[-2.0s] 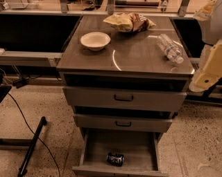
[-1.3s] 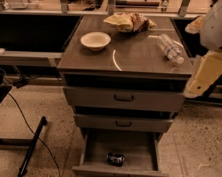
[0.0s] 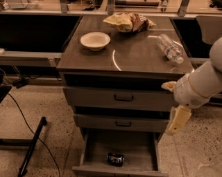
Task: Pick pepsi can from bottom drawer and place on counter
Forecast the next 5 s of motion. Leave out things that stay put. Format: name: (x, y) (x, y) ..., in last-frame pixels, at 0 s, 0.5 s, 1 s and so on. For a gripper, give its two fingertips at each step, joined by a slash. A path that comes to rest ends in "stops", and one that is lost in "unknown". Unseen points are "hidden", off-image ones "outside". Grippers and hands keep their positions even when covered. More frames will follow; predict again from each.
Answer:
robot gripper: (162, 86)/(168, 133) (153, 106)/(158, 151) (153, 111)/(154, 155) (147, 109)/(146, 153) (139, 116)/(131, 156) (144, 113)/(133, 148) (141, 118)/(131, 150) (139, 129)/(132, 157) (136, 140)/(134, 163) (134, 140)/(131, 167) (129, 140)/(125, 171)

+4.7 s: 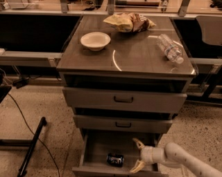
blue pepsi can: (116, 159) (116, 159) (116, 159) (116, 159) (116, 159) (116, 159) (116, 159) (117, 155) (123, 150) (130, 146) (134, 136)
robot gripper: (133, 139)/(130, 172) (126, 141)/(123, 170) (122, 143)/(119, 168) (120, 145)/(117, 166) (119, 148)/(116, 167) (118, 151)/(116, 166) (118, 152)/(117, 165) (119, 150)/(118, 161) (126, 144)/(125, 157) (132, 139)/(133, 153) (136, 128)/(138, 144)

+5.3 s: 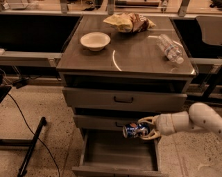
blue pepsi can: (136, 130) (145, 119) (149, 113) (148, 108) (142, 91) (138, 71) (140, 54) (136, 53) (132, 52) (129, 51) (130, 51)
robot gripper: (138, 121)/(141, 138) (146, 110)/(150, 127) (151, 103)/(155, 121) (148, 97)/(153, 115) (142, 78)/(149, 99) (139, 57)/(148, 79) (142, 42)/(150, 61) (139, 42)/(144, 60) (135, 42)/(138, 59) (134, 42)/(134, 58) (137, 43)/(134, 58)

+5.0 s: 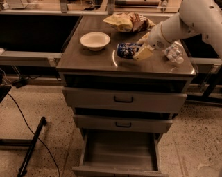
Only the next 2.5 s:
robot gripper: (137, 43)/(134, 58) (137, 44)/(134, 59) (138, 46)/(134, 61) (138, 47)/(134, 62) (138, 46)/(133, 62) (142, 40)/(134, 67)

